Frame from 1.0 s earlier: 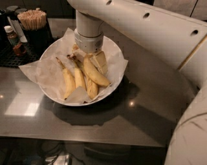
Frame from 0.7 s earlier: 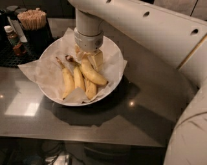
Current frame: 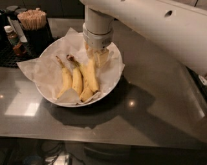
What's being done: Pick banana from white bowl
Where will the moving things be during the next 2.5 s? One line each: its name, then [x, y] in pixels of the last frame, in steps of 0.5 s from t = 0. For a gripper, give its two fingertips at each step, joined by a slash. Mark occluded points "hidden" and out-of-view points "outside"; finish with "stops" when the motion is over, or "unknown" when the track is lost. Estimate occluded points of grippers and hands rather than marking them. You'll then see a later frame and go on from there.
yellow banana: [93, 74] [96, 74] [108, 69] [121, 58] [133, 46] [117, 32]
robot gripper: [89, 57]/[100, 67] [100, 55]/[107, 67] [114, 49]/[119, 64] [130, 37]/[133, 58] [143, 23]/[145, 47] [134, 6]/[137, 33]

